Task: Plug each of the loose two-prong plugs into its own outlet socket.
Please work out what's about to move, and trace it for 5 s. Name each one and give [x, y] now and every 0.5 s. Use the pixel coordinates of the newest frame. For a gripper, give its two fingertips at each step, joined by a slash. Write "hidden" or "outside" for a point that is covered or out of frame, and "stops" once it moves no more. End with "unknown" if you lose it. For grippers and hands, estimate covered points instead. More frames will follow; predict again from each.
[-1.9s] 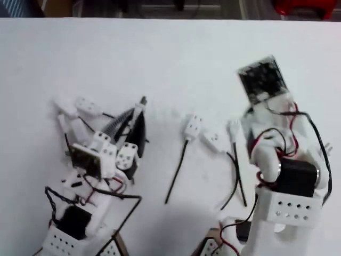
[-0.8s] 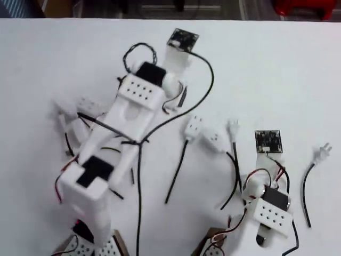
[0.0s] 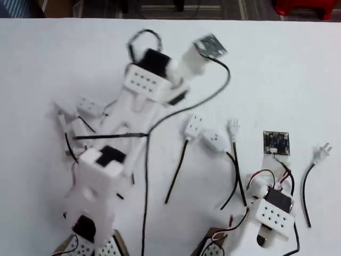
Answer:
white two-prong plug with black cord: hidden hidden [120, 116] [119, 116] [118, 117] [118, 117] [114, 116] [110, 115] hidden hidden hidden
white socket with straight black cord: [189, 137] [189, 137] [189, 137] [189, 137] [189, 137] [184, 137] [182, 131] [175, 132] [176, 135] [184, 137] [187, 138]
white socket with curved black cord: [220, 148] [220, 148] [220, 148] [220, 148] [221, 148] [225, 148] [226, 148] stops
left gripper: [163, 98]/[168, 104] [134, 111]/[139, 117] [118, 119]/[125, 125] [118, 120]/[125, 127] [118, 121]/[125, 127] [118, 121]/[125, 127] [114, 120]/[121, 127] [110, 119]/[118, 126] [114, 117]/[122, 124] [124, 114]/[131, 121] [144, 108]/[151, 115]
right gripper: [264, 175]/[273, 177] [240, 138]/[249, 140] [206, 113]/[217, 114] [185, 108]/[202, 111] [180, 117]/[199, 120] [177, 122]/[193, 123] [167, 126]/[180, 119] [161, 131]/[173, 121] [187, 126]/[199, 119] [232, 114]/[245, 114] [262, 149]/[273, 146]

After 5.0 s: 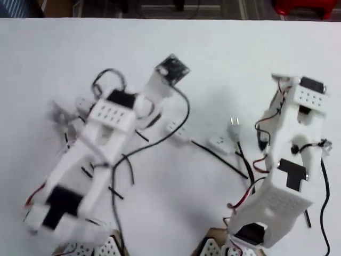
left gripper: [144, 108]/[151, 115] [168, 110]/[176, 115] [170, 123]/[179, 126] [170, 121]/[180, 124] [169, 120]/[178, 123] [169, 119]/[178, 122] [171, 121]/[180, 124] [171, 123]/[180, 126] [172, 125]/[181, 128] [168, 122]/[186, 134] [146, 70]/[164, 72]
right gripper: [262, 149]/[273, 146] [259, 184]/[269, 180] [255, 189]/[265, 185] [255, 189]/[265, 185] [255, 189]/[265, 185] [255, 189]/[265, 185] [255, 188]/[265, 184] [257, 187]/[267, 184] [257, 187]/[267, 183] [258, 186]/[268, 183] [263, 174]/[274, 171]

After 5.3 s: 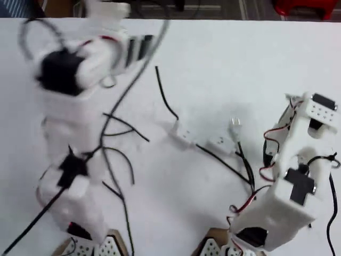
white two-prong plug with black cord: [174, 121] [174, 121] [170, 117] [168, 109] [178, 81] [188, 67] [184, 64] [181, 60] stops
white socket with straight black cord: [192, 142] [192, 142] [188, 137] [186, 129] [195, 103] [201, 88] [196, 87] [192, 85] stops
white socket with curved black cord: [228, 149] [228, 149] [225, 149] [224, 147] [224, 141] [225, 139] [227, 142] [229, 144] stops
left gripper: [132, 38]/[151, 36] [70, 84]/[90, 77] [75, 114]/[90, 108] [80, 140]/[91, 133] [83, 145]/[92, 134] [89, 148]/[95, 134] stops
right gripper: [266, 166]/[278, 163] [225, 128]/[242, 121] [196, 134]/[211, 123] [175, 133]/[188, 120] [184, 105]/[197, 94] [189, 90]/[204, 79] [202, 81]/[218, 69] [223, 88]/[239, 77] [225, 125]/[241, 115] [222, 146]/[237, 135] [223, 147]/[237, 137]

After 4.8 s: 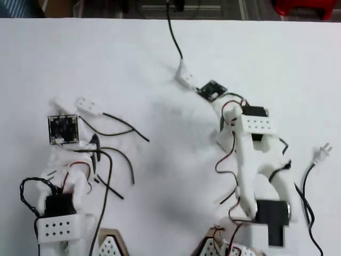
white socket with curved black cord: [230, 146] [229, 146] [229, 146] [223, 151] [215, 158] [211, 158] [208, 155] [207, 158] [208, 159] [210, 158] [212, 157]
right gripper: [223, 148]/[237, 137] [222, 147]/[236, 136] [220, 146]/[234, 136] [212, 152]/[226, 141] [202, 159]/[217, 148] [199, 157]/[215, 146] [196, 151]/[213, 142] [192, 162]/[210, 149] [193, 162]/[211, 149] [196, 156]/[214, 147] [199, 153]/[217, 147]

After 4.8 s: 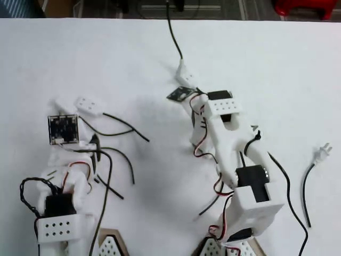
white socket with curved black cord: [212, 157] [213, 157] [213, 157] [215, 156] [219, 155] [222, 156] [222, 157] [216, 159] [200, 156] [182, 152] [159, 156]
right gripper: [200, 154]/[217, 147] [198, 152]/[217, 147] [197, 151]/[217, 147] [200, 149]/[219, 147] [207, 148]/[224, 147] [212, 149]/[229, 148] [216, 151]/[231, 149] [207, 157]/[223, 151] [188, 154]/[203, 146] [169, 150]/[184, 141] [150, 156]/[165, 145]

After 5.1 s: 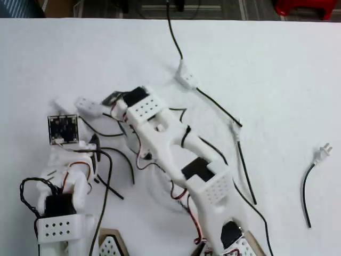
white socket with curved black cord: [154, 157] [152, 157] [153, 157] [152, 157] [161, 155] [170, 153] stops
left gripper: [91, 148]/[95, 133] [91, 148]/[95, 133] [91, 148]/[95, 133] [91, 148]/[95, 133] [91, 148]/[95, 133] [91, 148]/[95, 133] [84, 142]/[88, 129] [74, 132]/[78, 123] [61, 119]/[66, 116] [51, 106]/[58, 109] [54, 102]/[61, 105]
right gripper: [146, 158]/[161, 146] [144, 157]/[161, 146] [141, 146]/[159, 136] [133, 148]/[152, 138] [149, 138]/[168, 131] [184, 130]/[201, 127] [213, 107]/[231, 107] [220, 107]/[238, 107] [214, 122]/[232, 121] [210, 131]/[228, 130] [210, 131]/[228, 130]

